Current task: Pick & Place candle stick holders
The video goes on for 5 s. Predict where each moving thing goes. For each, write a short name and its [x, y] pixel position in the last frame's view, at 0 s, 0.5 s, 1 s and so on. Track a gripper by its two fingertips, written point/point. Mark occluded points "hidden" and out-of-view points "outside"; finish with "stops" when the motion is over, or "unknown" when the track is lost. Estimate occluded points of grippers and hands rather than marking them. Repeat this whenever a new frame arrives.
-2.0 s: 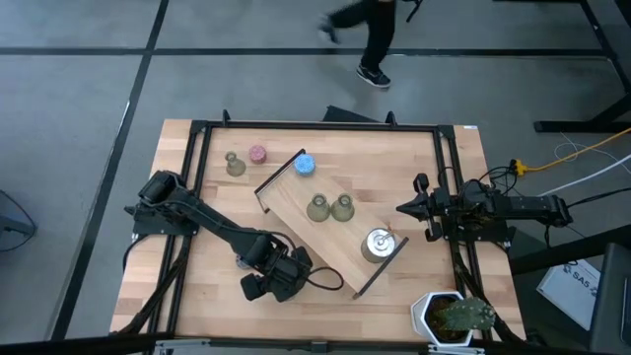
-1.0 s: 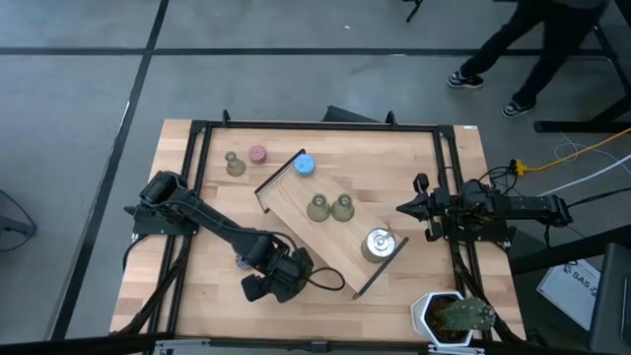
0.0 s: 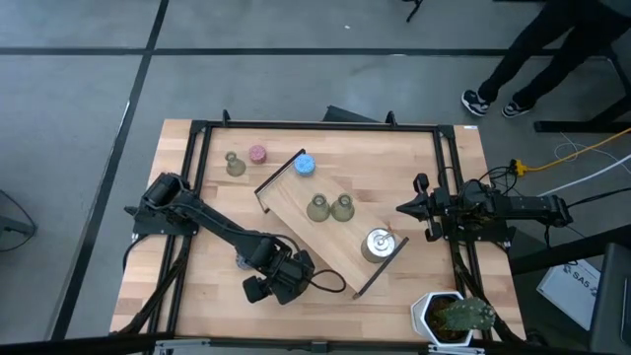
silver-topped metal candle holder: hidden hidden hidden hidden hidden hidden [301, 274] [313, 265] [326, 253] [334, 251] [337, 250]
robot's left gripper: [299, 280]/[274, 293] [300, 282]/[275, 295] [300, 282]/[275, 294] [299, 282]/[276, 294] [300, 275]/[276, 288] [303, 270]/[280, 286] [309, 266]/[287, 286] [322, 248]/[304, 273] [331, 232]/[317, 258] [337, 233]/[323, 260] [341, 232]/[327, 259]

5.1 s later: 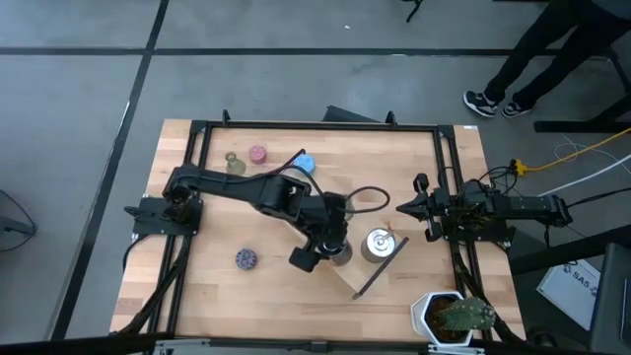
robot's left gripper: [342, 231]/[328, 257] [341, 229]/[328, 254] [341, 230]/[328, 256] [342, 228]/[329, 254] [344, 228]/[329, 255] [342, 223]/[328, 251] [318, 223]/[306, 246] [307, 227]/[298, 242] [293, 227]/[287, 235] [287, 223]/[285, 228] [297, 220]/[297, 220]

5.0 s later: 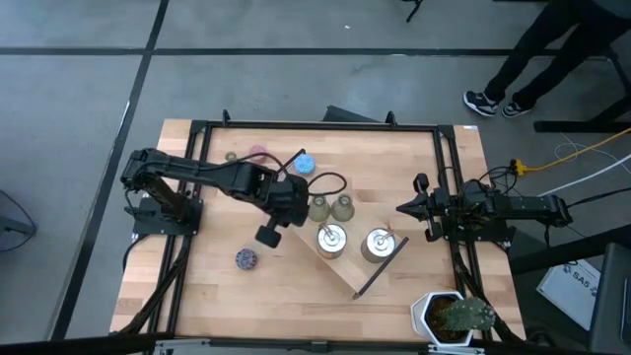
silver-topped metal candle holder: [331, 242] [331, 242] [331, 242] [332, 243] [335, 245] [342, 252] [346, 256] [350, 259] [355, 263] stops
robot's left gripper: [297, 220]/[297, 220] [310, 221]/[310, 221] [320, 223]/[320, 223] [326, 226]/[326, 226] [323, 229]/[323, 229] [332, 239]/[332, 239] [331, 243]/[331, 243] [341, 249]/[341, 249] [344, 251]/[344, 251] [345, 252]/[345, 252] [333, 249]/[333, 249]

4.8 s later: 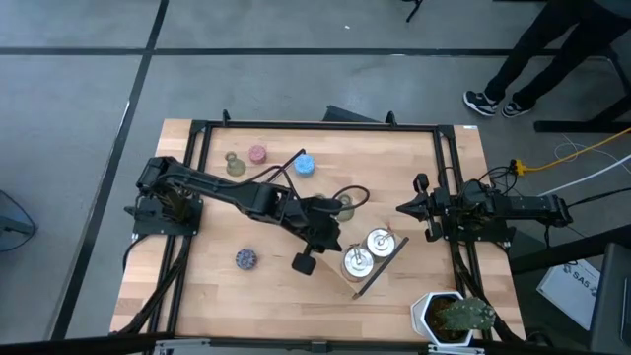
robot's left gripper: [341, 250]/[341, 250] [324, 249]/[324, 249] [306, 246]/[306, 246] [275, 247]/[275, 247] [257, 250]/[257, 250] [253, 255]/[249, 260] [255, 251]/[243, 266] [250, 247]/[236, 267] [253, 249]/[238, 272] stops

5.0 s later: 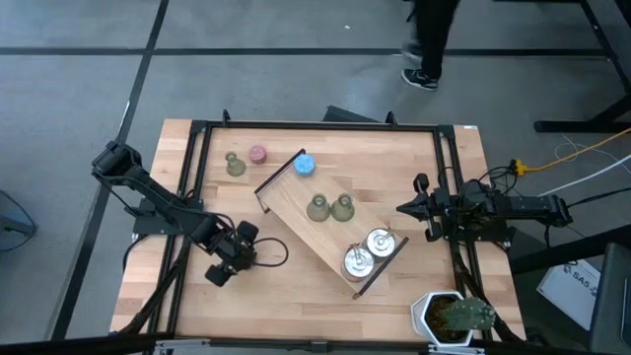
purple patterned candle tin: [246, 259] hidden hidden hidden hidden hidden hidden [250, 248] [257, 234] [265, 215] [275, 201]
robot's left gripper: [254, 252]/[238, 274] [254, 252]/[238, 274] [256, 251]/[241, 273] [255, 253]/[241, 272] [255, 253]/[243, 270] [254, 253]/[243, 270] [254, 250]/[242, 267] [257, 239]/[247, 257] [261, 226]/[252, 245] [269, 203]/[263, 223] [279, 188]/[274, 208]

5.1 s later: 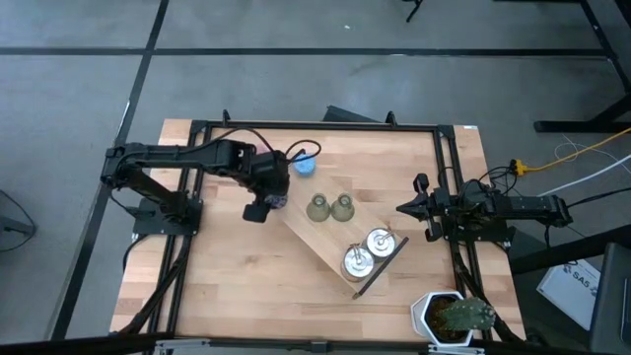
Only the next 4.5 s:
purple patterned candle tin: [277, 199] [282, 191] [283, 191] [284, 192] [286, 193] [287, 192] [287, 189] stops
robot's left gripper: [282, 188]/[276, 207] [288, 180]/[280, 199] [290, 181]/[280, 199] [293, 186]/[283, 204] [293, 185]/[283, 203] [292, 182]/[284, 200] [293, 178]/[285, 198] [294, 175]/[286, 198] [287, 173]/[277, 197] [283, 192]/[275, 206]

